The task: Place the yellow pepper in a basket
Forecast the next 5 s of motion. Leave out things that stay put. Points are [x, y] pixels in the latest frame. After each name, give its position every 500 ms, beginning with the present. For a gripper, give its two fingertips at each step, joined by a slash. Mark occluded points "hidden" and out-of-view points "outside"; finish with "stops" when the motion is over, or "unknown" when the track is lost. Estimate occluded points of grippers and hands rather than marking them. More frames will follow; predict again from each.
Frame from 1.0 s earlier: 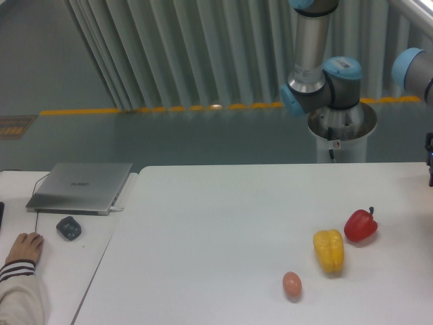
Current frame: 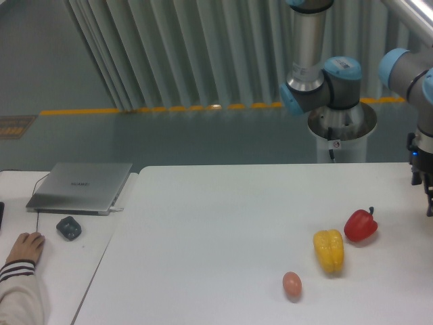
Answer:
yellow bell pepper: [329, 251] [329, 251] [329, 251] [329, 251] [329, 251] [329, 251] [330, 249] [333, 245] [347, 234] [383, 215] hidden
gripper: outside/[419, 185] [411, 214]/[392, 186] [369, 222]/[345, 198] [350, 232]/[316, 219] [346, 243]/[308, 240] [349, 245]/[311, 245] [350, 251]/[313, 250] [337, 254]/[326, 253] [348, 239]/[337, 238] [412, 209]/[400, 208] outside

